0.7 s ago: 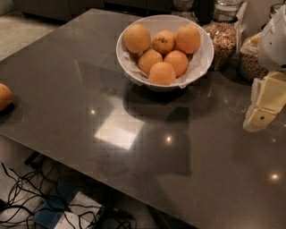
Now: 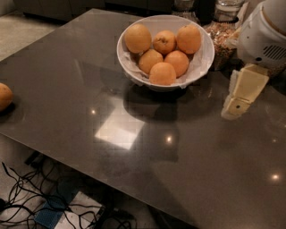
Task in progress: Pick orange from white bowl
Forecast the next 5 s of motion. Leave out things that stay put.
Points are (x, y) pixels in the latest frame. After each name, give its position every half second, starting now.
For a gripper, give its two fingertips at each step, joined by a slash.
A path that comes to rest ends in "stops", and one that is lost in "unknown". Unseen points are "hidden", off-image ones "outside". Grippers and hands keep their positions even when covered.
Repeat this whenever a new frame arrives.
robot gripper with cream fingers: (228, 116)/(227, 43) (200, 95)/(205, 27) (187, 86)/(196, 21) (179, 79)/(193, 18) (164, 62)/(186, 10) (158, 60)/(181, 11) (152, 57)/(176, 13) (146, 56)/(170, 14) (139, 55)/(161, 14) (134, 54)/(154, 16) (132, 54)/(151, 18)

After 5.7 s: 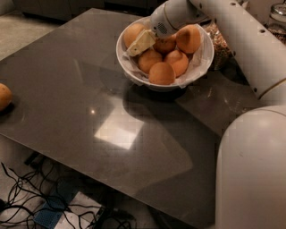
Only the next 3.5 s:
large orange: (137, 38) (138, 36) (139, 35) (141, 31) (149, 28) (159, 28) (170, 35) (177, 40)
robot gripper with cream fingers: (130, 53)/(150, 21) (132, 52)/(149, 22) (133, 50)/(149, 23) (136, 46)/(150, 20) (145, 44)/(157, 16) (155, 47)/(166, 15) (165, 55)/(177, 21) (172, 60)/(184, 25)

